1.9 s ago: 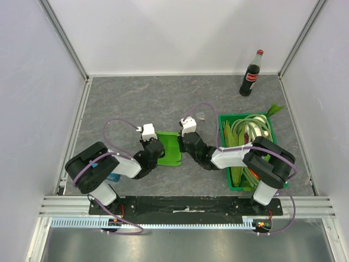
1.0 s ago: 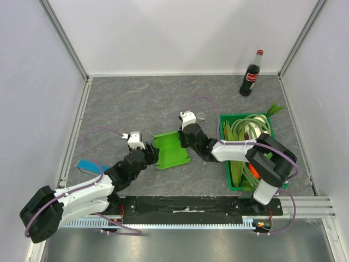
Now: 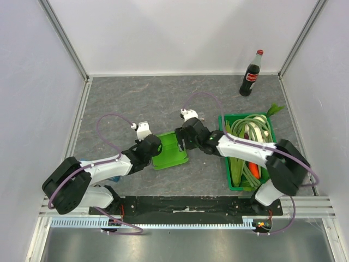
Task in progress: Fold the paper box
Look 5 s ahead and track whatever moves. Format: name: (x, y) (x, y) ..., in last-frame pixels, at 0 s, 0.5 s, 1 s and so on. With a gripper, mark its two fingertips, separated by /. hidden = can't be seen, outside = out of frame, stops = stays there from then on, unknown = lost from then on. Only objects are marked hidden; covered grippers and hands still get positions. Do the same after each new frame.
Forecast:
green paper box: (170, 151) (170, 146) (170, 141) (178, 144) (187, 151) (190, 154) (190, 154) (190, 154) (189, 154) (187, 155) hidden
robot's left gripper: (153, 145)/(153, 145) (156, 148)/(156, 148) (157, 158)/(164, 151) (157, 153)/(164, 151) (148, 150)/(158, 147) (157, 154)/(168, 154) (168, 150)/(175, 151) (173, 150)/(178, 151) (175, 154)/(177, 154) (174, 156)/(176, 156) (172, 157)/(172, 157)
robot's right gripper: (179, 144)/(192, 139) (173, 156)/(186, 156) (175, 153)/(175, 153) (192, 142)/(192, 142) (197, 149)/(198, 146) (198, 131)/(211, 122) (204, 166)/(211, 166) (198, 165)/(203, 166) (198, 166)/(199, 166) stops

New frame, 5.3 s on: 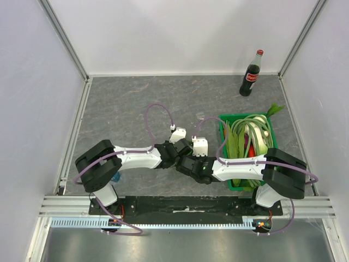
robot's left gripper: (173, 155)/(173, 155) (165, 159)/(174, 161) (167, 159)/(172, 160) (164, 164)/(167, 165) (166, 165)/(167, 165) (167, 160)/(167, 160) (166, 159)/(166, 159) (162, 159)/(169, 160) (163, 167)/(171, 168) (164, 171)/(169, 171) (165, 169)/(169, 170)

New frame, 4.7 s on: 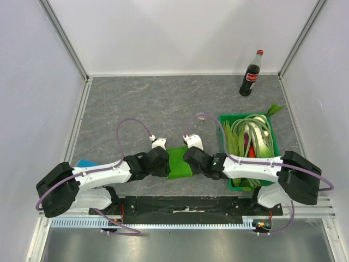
green paper box: (179, 162) (180, 163) (180, 163) (180, 163) (180, 159) (172, 158) (167, 154) stops
small clear plastic bag: (201, 117) (201, 117) (201, 117) (201, 117) (201, 117) (201, 117) (201, 117) hidden (201, 117) (200, 119) (198, 132)
robot's left gripper: (164, 169)/(169, 170) (165, 169)/(169, 170) (165, 169)/(169, 170) (165, 169)/(169, 169) (164, 168)/(168, 169) (159, 164)/(169, 165) (145, 156)/(159, 155) (140, 152)/(153, 152) (140, 153)/(152, 155) (141, 154)/(153, 156) (143, 155)/(155, 157)
robot's right gripper: (192, 165)/(196, 163) (190, 165)/(193, 163) (191, 166)/(193, 165) (193, 164)/(193, 164) (193, 163)/(193, 163) (189, 159)/(189, 159) (180, 156)/(188, 152) (190, 132)/(204, 127) (196, 116)/(209, 112) (196, 117)/(204, 114) (203, 119)/(207, 118)

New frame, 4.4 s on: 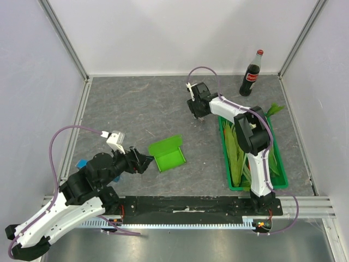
small clear plastic bag: (201, 117) (199, 130) (197, 143) (195, 156) (194, 156) (192, 155) (192, 154) (193, 154) hidden (170, 159) (170, 159)
robot's left gripper: (141, 154)/(153, 156) (143, 155)/(155, 157) (143, 155)/(155, 157) (141, 158)/(153, 158) (144, 162)/(155, 162) (145, 162)/(156, 162) (145, 162)/(156, 162) (145, 162)/(155, 161) (140, 162)/(155, 160) (144, 156)/(158, 154) (147, 151)/(156, 151)
robot's right gripper: (196, 117)/(204, 114) (202, 119)/(207, 118) (205, 123)/(209, 123) (193, 145)/(194, 144) (196, 156)/(207, 154) (191, 153)/(203, 155) (193, 152)/(198, 153) (199, 148)/(199, 148) (170, 152)/(170, 152) (177, 146)/(183, 141) (186, 145)/(189, 140)

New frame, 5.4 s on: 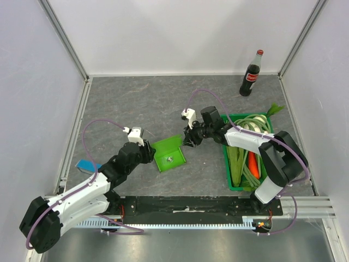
green paper box: (167, 153) (167, 153) (166, 153) (166, 149) (172, 142) (177, 145) (179, 147) (180, 149) (181, 152) (182, 155) (176, 157)
small clear plastic bag: (170, 159) (170, 159) (169, 160) (168, 155) (173, 148) (178, 151) hidden (183, 152) hidden hidden hidden
robot's left gripper: (149, 149)/(154, 149) (149, 150)/(153, 151) (150, 151)/(150, 151) (152, 145)/(152, 145) (158, 137)/(158, 137) (164, 139)/(164, 139) (167, 141)/(167, 141) (169, 143)/(169, 143) (170, 147)/(170, 147) (170, 153)/(170, 153) (166, 160)/(166, 160)
robot's right gripper: (182, 144)/(185, 139) (179, 141)/(180, 139) (178, 141)/(178, 141) (178, 137)/(178, 137) (185, 130)/(185, 130) (191, 135)/(191, 135) (194, 138)/(194, 138) (195, 142)/(195, 142) (196, 146)/(196, 146) (196, 153)/(196, 153) (208, 163)/(209, 163)

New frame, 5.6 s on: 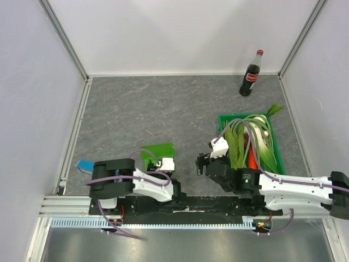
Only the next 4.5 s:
green paper box: (158, 158) (159, 159) (160, 160) (159, 157) (166, 149) (171, 145) (173, 144) (172, 144) (169, 143) (167, 142)
small clear plastic bag: hidden hidden hidden hidden (167, 158) (171, 154) (172, 152) (171, 152) (168, 151) (167, 150)
robot's left gripper: (150, 159)/(162, 159) (159, 161)/(177, 160) (160, 157)/(176, 160) (141, 162)/(155, 164) (144, 165)/(155, 164) (154, 155)/(160, 155) (154, 151)/(162, 150) (155, 150)/(162, 150) (154, 149)/(161, 149) (151, 146)/(158, 146)
robot's right gripper: (196, 161)/(211, 156) (188, 165)/(202, 157) (181, 166)/(193, 156) (169, 152)/(173, 148) (180, 141)/(180, 141) (184, 139)/(189, 135) (190, 151)/(200, 150) (187, 151)/(193, 151) (183, 150)/(188, 150) (181, 149)/(186, 148)

